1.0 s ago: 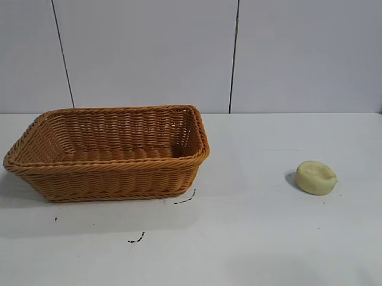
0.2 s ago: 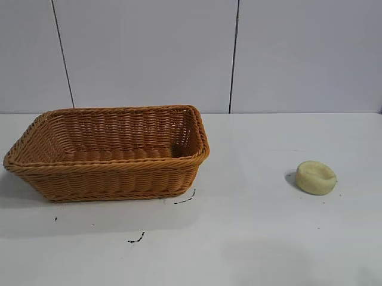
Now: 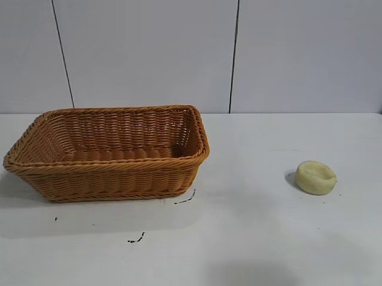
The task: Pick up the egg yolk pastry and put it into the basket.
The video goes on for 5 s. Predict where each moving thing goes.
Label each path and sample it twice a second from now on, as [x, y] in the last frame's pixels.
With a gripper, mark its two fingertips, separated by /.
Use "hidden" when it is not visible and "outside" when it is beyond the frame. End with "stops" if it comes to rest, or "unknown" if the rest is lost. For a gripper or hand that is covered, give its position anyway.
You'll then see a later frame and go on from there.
pale yellow egg yolk pastry: [316, 178] [316, 178] [316, 178] [316, 178] [316, 178] [316, 177] [316, 159] [305, 77] [234, 49] [173, 102] [127, 143]
robot's right gripper: outside outside [347, 106]/outside [315, 132]/[351, 129] [302, 178]/[336, 175] [309, 181]/[327, 180] [316, 174]/[320, 174] [309, 80]/[313, 80] [226, 45]/[230, 45] [124, 100]/[128, 100] [120, 142]/[136, 138]

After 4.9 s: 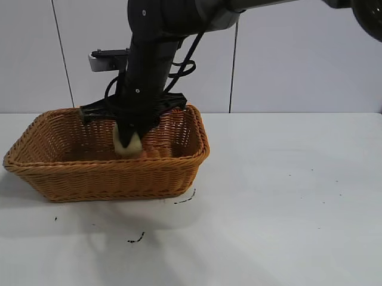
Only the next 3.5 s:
pale yellow egg yolk pastry: [127, 141] [127, 149] stops
robot's right gripper: [125, 142]/[132, 140] [118, 100]/[153, 94] [240, 69]/[272, 67] [325, 70]/[360, 71] [356, 64]/outside [333, 15]/outside outside outside

